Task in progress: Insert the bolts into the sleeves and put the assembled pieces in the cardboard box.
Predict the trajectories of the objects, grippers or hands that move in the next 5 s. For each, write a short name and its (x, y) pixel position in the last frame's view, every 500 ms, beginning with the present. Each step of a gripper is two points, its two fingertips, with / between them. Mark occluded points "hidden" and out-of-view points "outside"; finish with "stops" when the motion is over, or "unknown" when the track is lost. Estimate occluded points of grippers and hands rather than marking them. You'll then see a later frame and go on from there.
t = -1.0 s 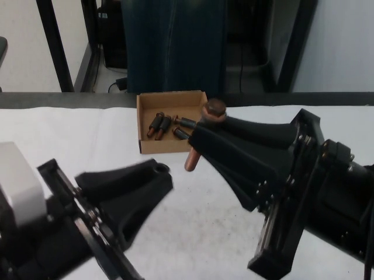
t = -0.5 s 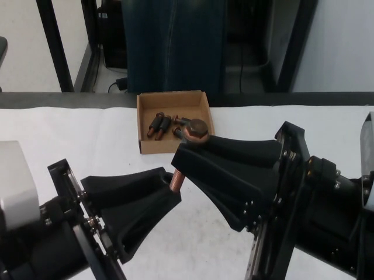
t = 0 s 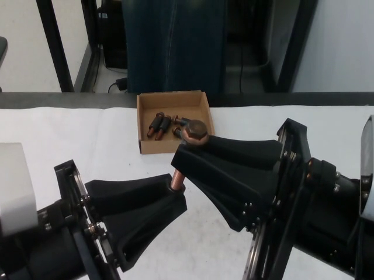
copper hex bolt: (187, 155) (186, 156) (183, 159) (179, 164) (175, 170) (171, 177) (171, 171) (162, 180) (133, 143) (133, 119) (162, 126)
black sleeve: (174, 196) (173, 195) (171, 193) (170, 192) (169, 191) (168, 190) (167, 186) (162, 181) (133, 141) (133, 116) (163, 123)
robot's left gripper: (168, 185)/(178, 203) (166, 181)/(177, 199) (165, 180)/(175, 198) (166, 182)/(176, 201) (164, 180)/(174, 198) (161, 176)/(173, 194) (161, 174)/(172, 192) (154, 166)/(166, 185) (105, 106)/(121, 117) (136, 101)/(148, 105) (168, 118)/(179, 119)
robot's right gripper: (185, 151)/(191, 141) (185, 150)/(191, 140) (179, 158)/(185, 148) (172, 167)/(178, 158) (171, 182)/(177, 173) (157, 210)/(181, 167) (159, 209)/(187, 159) (159, 218)/(186, 171) (162, 193)/(192, 149) (202, 108)/(239, 75) (320, 69)/(363, 38)

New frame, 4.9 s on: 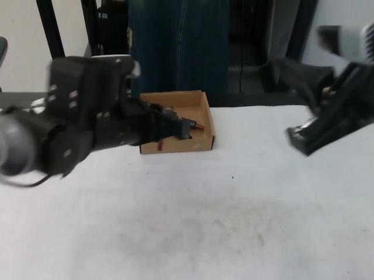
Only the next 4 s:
copper hex bolt: (163, 129) (159, 114) (164, 120) (167, 123) (169, 125) stops
black sleeve: (164, 126) (160, 111) (164, 118) (167, 121) (169, 123) stops
assembled bolt and sleeve: hidden (155, 124) (155, 125) (152, 125) (147, 124) stops
robot's left gripper: (166, 118)/(177, 119) (167, 103)/(177, 104) (173, 112)/(182, 113) (164, 110)/(187, 111) (196, 35)/(217, 49) (260, 9)/(261, 10) outside outside outside
robot's right gripper: (302, 64)/(345, 33) (354, 90)/outside outside outside outside outside outside outside outside

